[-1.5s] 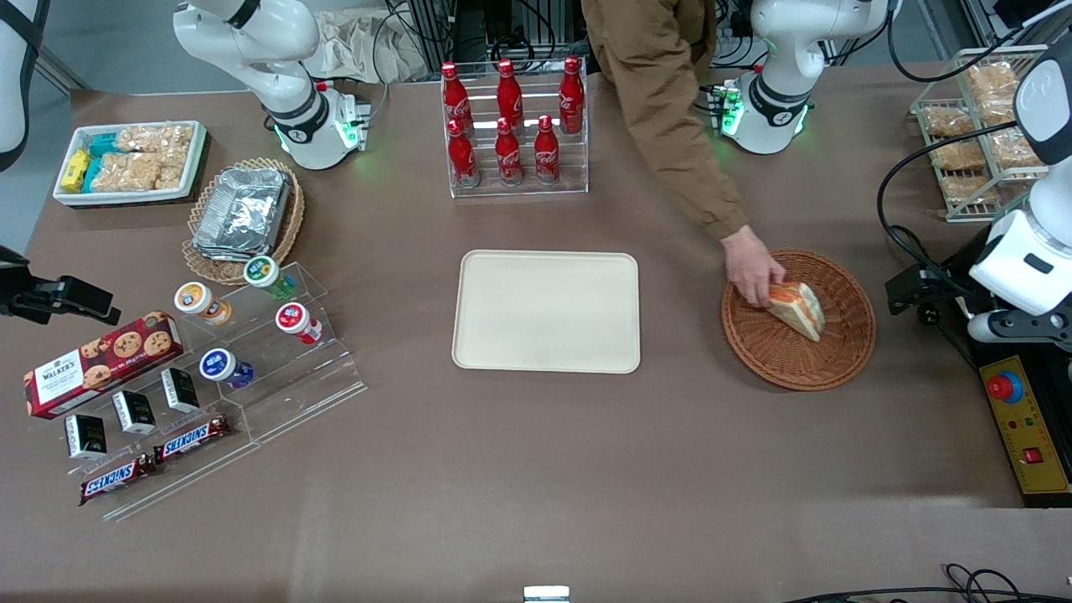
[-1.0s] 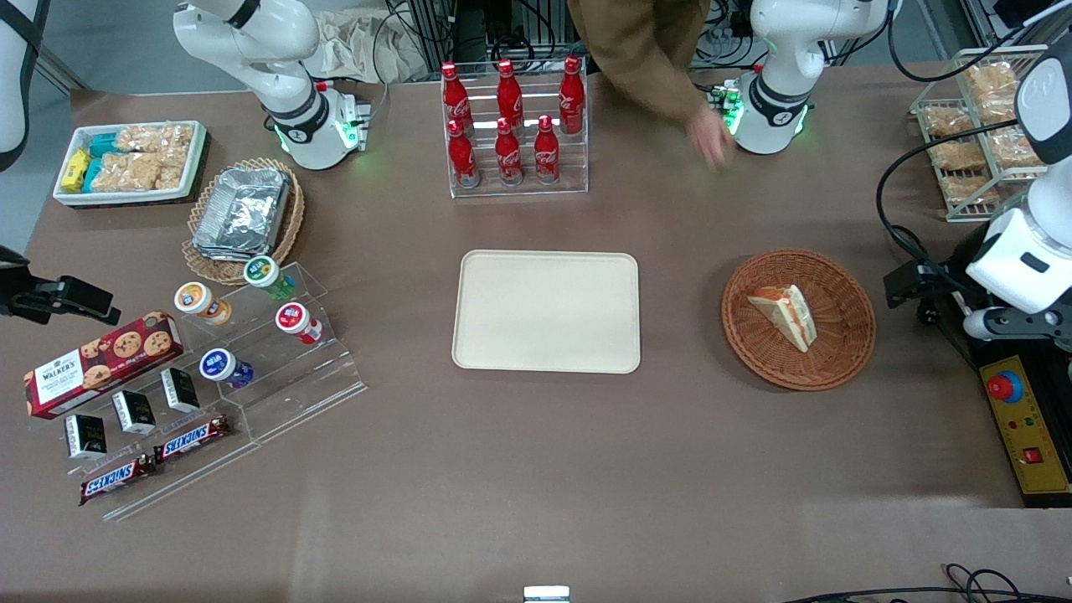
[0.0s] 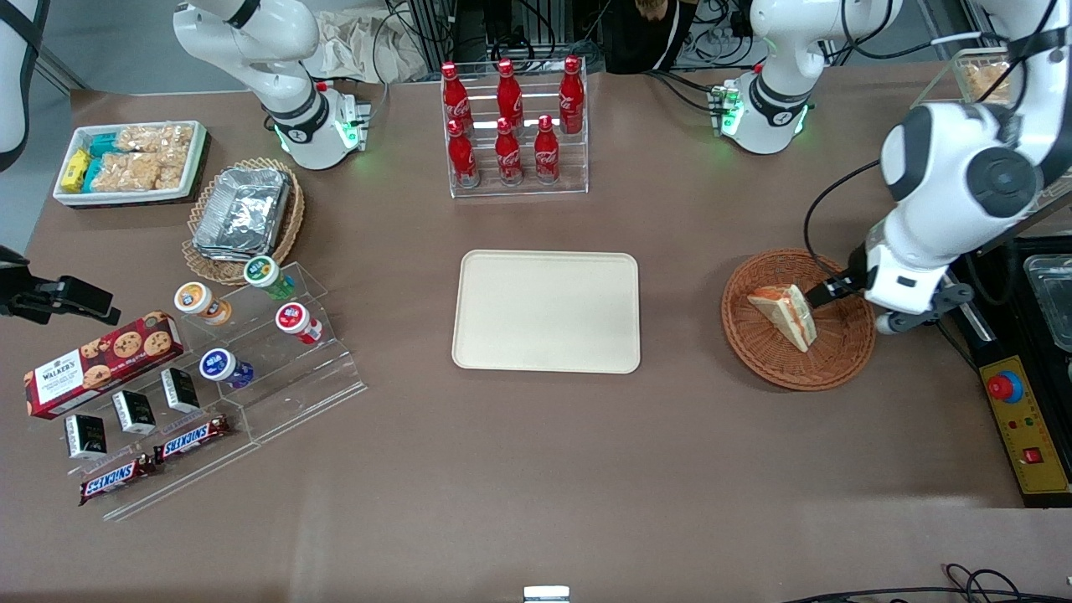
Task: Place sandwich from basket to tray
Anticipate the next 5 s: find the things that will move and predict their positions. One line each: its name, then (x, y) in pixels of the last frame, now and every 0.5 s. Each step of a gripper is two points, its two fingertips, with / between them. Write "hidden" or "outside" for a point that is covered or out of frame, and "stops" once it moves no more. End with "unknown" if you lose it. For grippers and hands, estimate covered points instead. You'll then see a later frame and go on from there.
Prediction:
triangular sandwich: (787, 313) (787, 313) (787, 313) (800, 318) (830, 314) (844, 296) (762, 306) (709, 315) (655, 325) (618, 332) (618, 332)
gripper: (816, 304)/(861, 282) (780, 316)/(817, 291) (769, 311)/(801, 285) (781, 311)/(794, 299) (822, 300)/(834, 292) (851, 274)/(862, 270) (742, 273)/(752, 272) (634, 283)/(644, 283) (618, 303)/(626, 303) (616, 313)/(624, 313) (604, 316)/(634, 314)

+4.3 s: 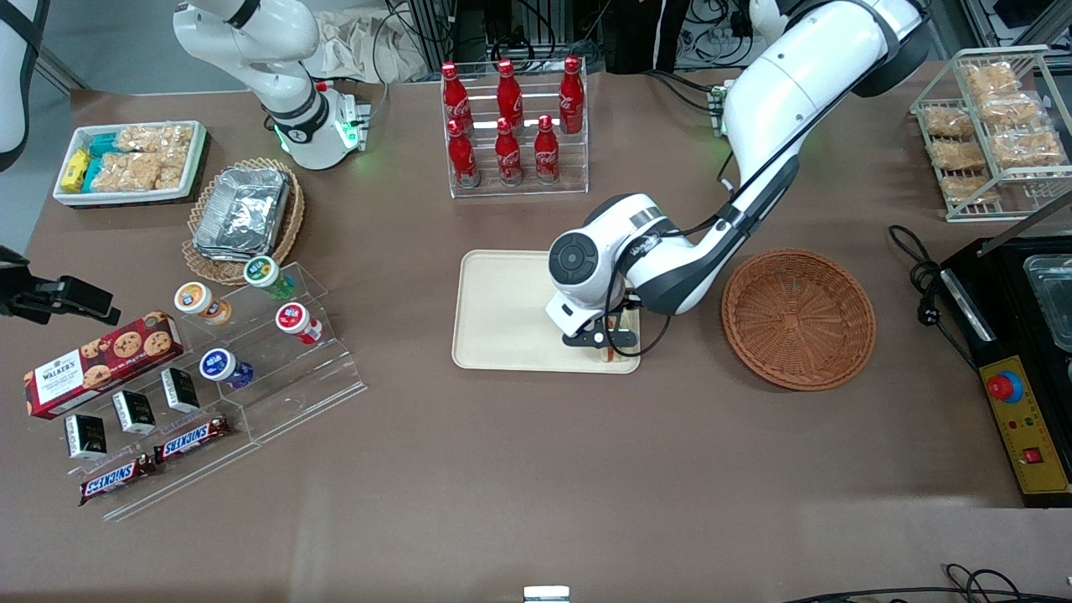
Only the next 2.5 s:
gripper: (615, 309)/(623, 309) (608, 314)/(630, 314) (613, 315)/(663, 312) (736, 327)/(798, 323) (825, 332)/(889, 320) (858, 318)/(923, 307)

